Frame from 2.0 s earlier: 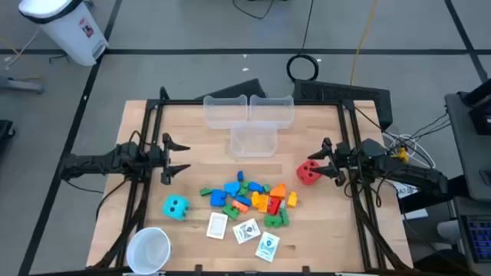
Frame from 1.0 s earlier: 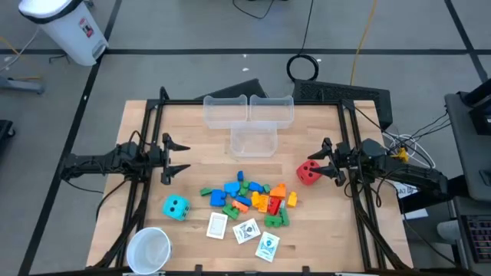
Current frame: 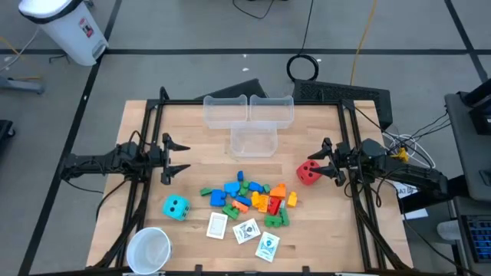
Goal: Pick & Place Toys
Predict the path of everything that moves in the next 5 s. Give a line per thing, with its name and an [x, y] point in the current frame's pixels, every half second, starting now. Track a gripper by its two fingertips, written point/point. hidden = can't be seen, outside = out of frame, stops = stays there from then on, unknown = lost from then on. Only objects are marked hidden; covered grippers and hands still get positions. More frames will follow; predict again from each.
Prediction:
robot's left gripper: [191, 149]/[191, 165] [191, 149]/[191, 165] [191, 149]/[191, 165] [191, 149]/[191, 165] [191, 149]/[191, 165] [191, 149]/[191, 165] [190, 149]/[188, 164] [188, 150]/[184, 162] [201, 154]/[207, 169] [195, 188]/[208, 198] [210, 215]/[226, 222]

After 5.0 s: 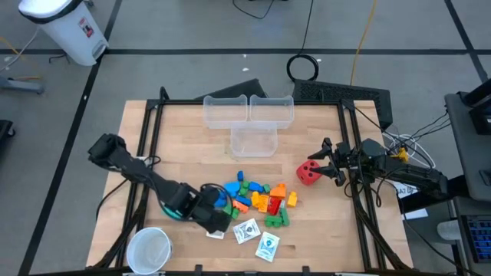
white card deck: [217, 225] [217, 225] [220, 224] [222, 224] hidden [232, 232] hidden hidden hidden hidden hidden
robot's left gripper: [210, 215]/[226, 222] [218, 226]/[234, 231] [212, 222]/[231, 227] [209, 226]/[228, 231] [211, 227]/[228, 232] [215, 232]/[220, 233] [224, 210]/[227, 211] [244, 146]/[246, 147] [224, 112]/[226, 114] [219, 112]/[219, 114] [219, 113]/[219, 116]

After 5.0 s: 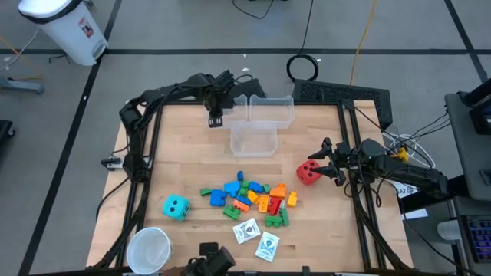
robot's left gripper: [219, 113]/[219, 116] [220, 117]/[220, 119] [219, 111]/[218, 118] [218, 98]/[218, 109] [233, 105]/[236, 115] [241, 152]/[242, 166] [251, 209]/[249, 222] [247, 201]/[247, 215] [238, 196]/[243, 217] [249, 223]/[250, 243] [241, 216]/[246, 235]

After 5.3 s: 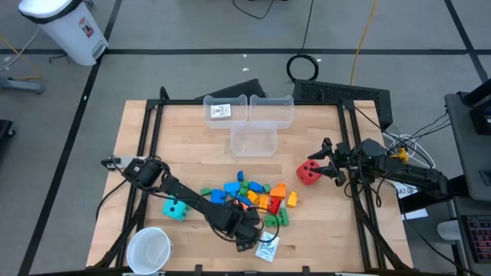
card deck with dark spade: hidden [237, 219] [237, 219] [237, 219] hidden hidden hidden [247, 178] [243, 153] [236, 116] [225, 104]
long orange toy brick: [241, 205] hidden hidden [228, 197] [228, 197] [228, 197] hidden hidden hidden [227, 198] [227, 198]
robot's left gripper: [238, 216]/[243, 234] [231, 211]/[240, 226] [225, 209]/[237, 222] [228, 210]/[240, 222] [230, 210]/[242, 222] [230, 211]/[240, 224] [237, 208]/[244, 222] [243, 187]/[251, 203] [239, 145]/[248, 160] [236, 114]/[245, 124] [212, 96]/[221, 106]

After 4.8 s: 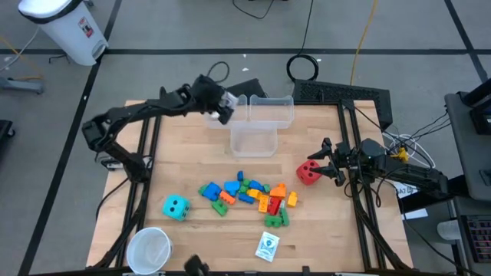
card deck with dark spade: [227, 102] [221, 107] stops
robot's left gripper: [223, 100]/[232, 109] [211, 100]/[219, 111] [216, 101]/[221, 114] [218, 102]/[220, 117] [222, 96]/[224, 112] [227, 98]/[232, 115] [219, 133]/[222, 152] [205, 149]/[207, 169] [194, 149]/[198, 170] [183, 144]/[185, 163] [182, 143]/[185, 161]
robot's right gripper: [310, 169]/[307, 160] [310, 169]/[307, 160] [310, 169]/[307, 160] [310, 169]/[307, 160] [310, 169]/[307, 160] [310, 169]/[307, 160] [310, 169]/[307, 160] [311, 169]/[308, 160] [314, 168]/[309, 159] [314, 167]/[309, 158] [298, 193]/[293, 182]

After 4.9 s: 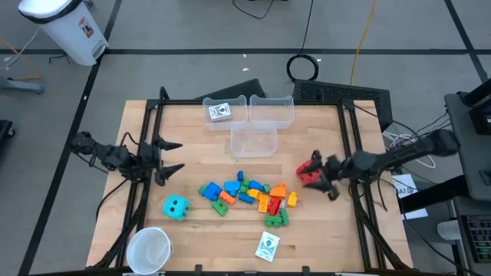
card deck with light blue print: [267, 246] [267, 246] [266, 246] [256, 231] [249, 219] [248, 215] [248, 212] [248, 211] [248, 211] [255, 215] [259, 223]
yellow toy brick: [255, 194] [255, 194] [255, 194] [255, 194] [256, 191] [257, 186] [258, 181] [259, 180] hidden [259, 180] [259, 180]
sloped blue toy brick: [256, 186] [256, 186] [256, 186] [256, 186] [257, 183] [258, 178] [260, 173] stops
red toy brick: [274, 205] [274, 205] [274, 205] [274, 205] [278, 204] [283, 203] [287, 203] [288, 204] [288, 204] [288, 204] hidden
notched green toy brick: [272, 221] [272, 221] [272, 221] [272, 218] [272, 218] [273, 221] [274, 223] [276, 234] stops
small yellow toy brick: [292, 199] [292, 199] [292, 199] [292, 199] [294, 199] [298, 199] [302, 199] hidden [302, 199] [302, 199] hidden
robot's right gripper: [303, 185]/[298, 174] [276, 233]/[269, 221] [271, 252]/[266, 246] [253, 225]/[253, 223] [254, 237]/[250, 227] [258, 219]/[252, 207] [263, 209]/[259, 200] [257, 222]/[252, 213] [254, 205]/[249, 197] [267, 214]/[264, 210] [264, 226]/[256, 215]

